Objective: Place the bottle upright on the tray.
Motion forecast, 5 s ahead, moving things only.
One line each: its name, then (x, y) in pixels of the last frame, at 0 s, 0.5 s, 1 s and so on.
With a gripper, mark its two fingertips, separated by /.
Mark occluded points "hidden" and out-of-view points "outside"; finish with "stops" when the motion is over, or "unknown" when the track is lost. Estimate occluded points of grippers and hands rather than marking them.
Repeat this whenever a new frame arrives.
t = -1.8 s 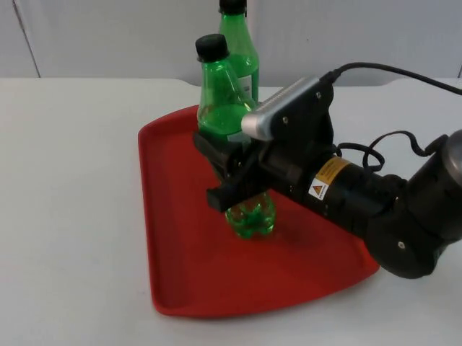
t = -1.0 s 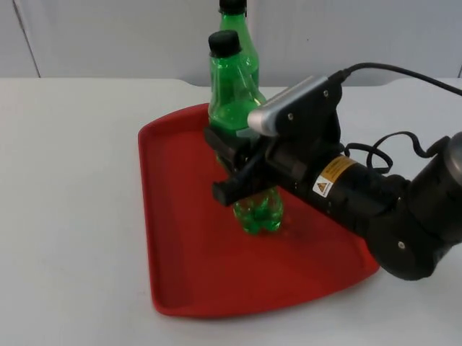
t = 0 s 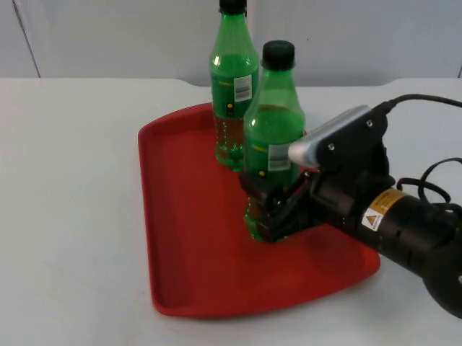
robot's right gripper: (250, 177)/(292, 151) (262, 201)/(302, 173) (286, 230)/(326, 202) (349, 217)/(397, 191) (409, 193)/(461, 172) outside outside stops

